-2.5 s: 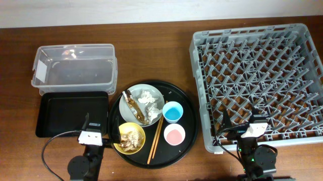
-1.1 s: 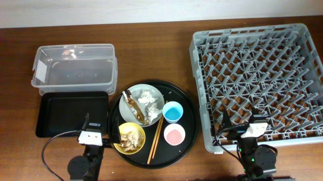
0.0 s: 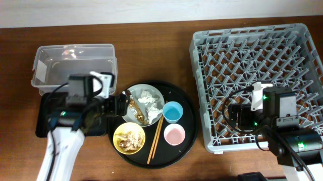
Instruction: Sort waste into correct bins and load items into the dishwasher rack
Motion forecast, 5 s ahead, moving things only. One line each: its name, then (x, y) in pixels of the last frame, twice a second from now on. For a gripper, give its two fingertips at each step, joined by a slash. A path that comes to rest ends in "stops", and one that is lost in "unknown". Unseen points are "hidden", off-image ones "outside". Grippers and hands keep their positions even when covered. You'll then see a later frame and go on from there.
gold wrapper: (134, 107) (133, 101) (129, 83) hidden (94, 69) (94, 69) hidden hidden (94, 69) stops
crumpled white tissue: (147, 98) (147, 98) (148, 98) (148, 98) (148, 98) hidden hidden hidden (86, 79) stops
crumpled white tissue: (153, 112) (153, 112) (153, 112) (153, 112) (153, 112) (153, 112) (153, 112) hidden hidden (94, 74) (94, 74)
robot's left gripper: (105, 98)/(129, 100) (129, 109)/(144, 110) (123, 75)/(123, 75) (92, 68)/(102, 63) (142, 96)/(153, 99) (113, 61)/(113, 61) (124, 86)/(139, 88) (152, 117)/(152, 117) (84, 63)/(97, 62) (131, 112)/(146, 113) (136, 132)/(145, 131)

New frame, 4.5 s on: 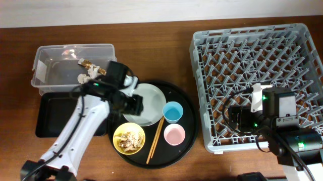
yellow bowl: (129, 138) (129, 138) (124, 130) (120, 116) (93, 105) (84, 104) (78, 103) (97, 100) (142, 94) (149, 97) (146, 97)
food scraps: (130, 141) (130, 141) (125, 133) (120, 120) (92, 115) (84, 121) (82, 121) stops
robot's left gripper: (128, 108)/(143, 110) (136, 132)/(146, 131) (139, 129)/(140, 129) (136, 115)/(136, 115) (100, 104)/(100, 104) (73, 96)/(73, 96) (73, 97)/(73, 97) (85, 95)/(85, 95) (152, 100)/(152, 100) (155, 99)/(165, 104) (159, 137)/(168, 142)

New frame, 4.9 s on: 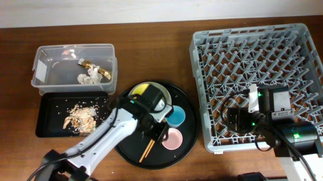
pink cup: (172, 138) (159, 110) (173, 92) (178, 96) (179, 98) (234, 93) (247, 99) (247, 101) stops
blue cup: (175, 116) (175, 116) (175, 116) (175, 116) (175, 116) (175, 116) (175, 116) (173, 110) (171, 102) (169, 95) (173, 94)
robot's left gripper: (157, 133)/(167, 137) (156, 132)/(156, 132) (168, 91)/(168, 91) (173, 96)/(173, 96) (170, 97)/(173, 97) (120, 104)/(129, 103) (117, 104)/(126, 104) (153, 103)/(164, 107) (159, 107)/(159, 107) (161, 91)/(161, 91) (169, 94)/(169, 94)
robot's right gripper: (228, 115)/(257, 114) (229, 113)/(257, 112) (187, 101)/(198, 94) (182, 103)/(183, 95) (181, 102)/(183, 97) (235, 94)/(249, 94) (246, 97)/(264, 102) (243, 89)/(269, 95) (241, 89)/(266, 96) (181, 104)/(185, 95) (172, 107)/(173, 97)

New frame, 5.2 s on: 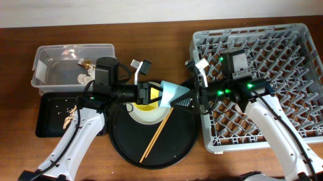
blue cup: (175, 95) (189, 94) (245, 72) (242, 77) (237, 79) (237, 79) (237, 79) (237, 79) (237, 79) (237, 79) hidden
wooden chopstick: (160, 131) (160, 131) (160, 131) (160, 131) (160, 131) (160, 131) (160, 131) (164, 134) (175, 136) (177, 136) (188, 128)
wooden chopstick: (154, 136) (154, 136) (154, 136) (154, 136) (154, 136) (154, 136) (155, 136) (158, 138) (164, 139) (160, 137) (157, 136)
robot's left gripper: (169, 94)/(169, 94) (157, 99)/(162, 98) (113, 101)/(122, 100) (114, 102)/(122, 100) (103, 113)/(114, 110) (95, 117)/(109, 113) stops
robot's right gripper: (171, 105)/(172, 93) (175, 104)/(179, 98) (246, 71)/(260, 72) (234, 74)/(256, 78) (224, 75)/(250, 76) (162, 134)/(188, 127) (156, 131)/(178, 130) (157, 132)/(178, 132) (171, 125)/(194, 127) (177, 136)/(187, 137) (184, 120)/(184, 120)

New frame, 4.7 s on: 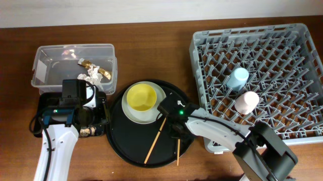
yellow bowl: (141, 97) (141, 97) (141, 97) (141, 97) (138, 99) (136, 101) (142, 96) (159, 82) (198, 55) (240, 41) (255, 45)
wooden chopstick: (179, 136) (196, 122) (212, 107) stops
wooden chopstick: (157, 136) (157, 136) (157, 136) (157, 136) (183, 119) (209, 106) (212, 110) stops
robot's left gripper: (95, 118)/(109, 115) (95, 118)/(109, 115) (95, 118)/(109, 115) (95, 118)/(110, 115) (95, 118)/(110, 115) (84, 121)/(101, 115) (78, 124)/(97, 116) (68, 130)/(88, 118) stops
robot's right gripper: (180, 135)/(181, 135) (209, 101)/(209, 101) (202, 101)/(216, 100) (151, 135)/(166, 133) (170, 130)/(170, 130) (219, 101)/(219, 101) (178, 88)/(192, 82) (151, 108)/(152, 108) (225, 51)/(225, 51) (272, 45)/(272, 45) (256, 43)/(256, 43)

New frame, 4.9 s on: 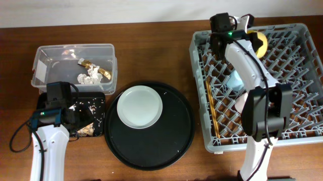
yellow bowl: (256, 44) (248, 48) (241, 52) (233, 56) (233, 56) hidden hidden (233, 56) stops
grey plate: (140, 107) (140, 107) (140, 107) (140, 107) (141, 109) (174, 92) (212, 69) (214, 78) stops
robot's left gripper: (69, 129)/(89, 118) (69, 129)/(89, 117) (69, 129)/(89, 117) (69, 129)/(89, 118) (69, 130)/(89, 118) (69, 129)/(89, 118) (69, 129)/(89, 118) (83, 117)/(104, 108) (80, 126)/(107, 122) (76, 130)/(106, 126) (76, 130)/(106, 126)
robot's right gripper: (261, 43)/(261, 43) (238, 52)/(242, 50) (195, 67)/(219, 64) (155, 111)/(170, 108) (162, 111)/(163, 111) (236, 59)/(236, 59) (227, 71)/(228, 71) (226, 79)/(250, 83) (229, 107)/(256, 108) (229, 109)/(256, 110) (229, 103)/(257, 101)

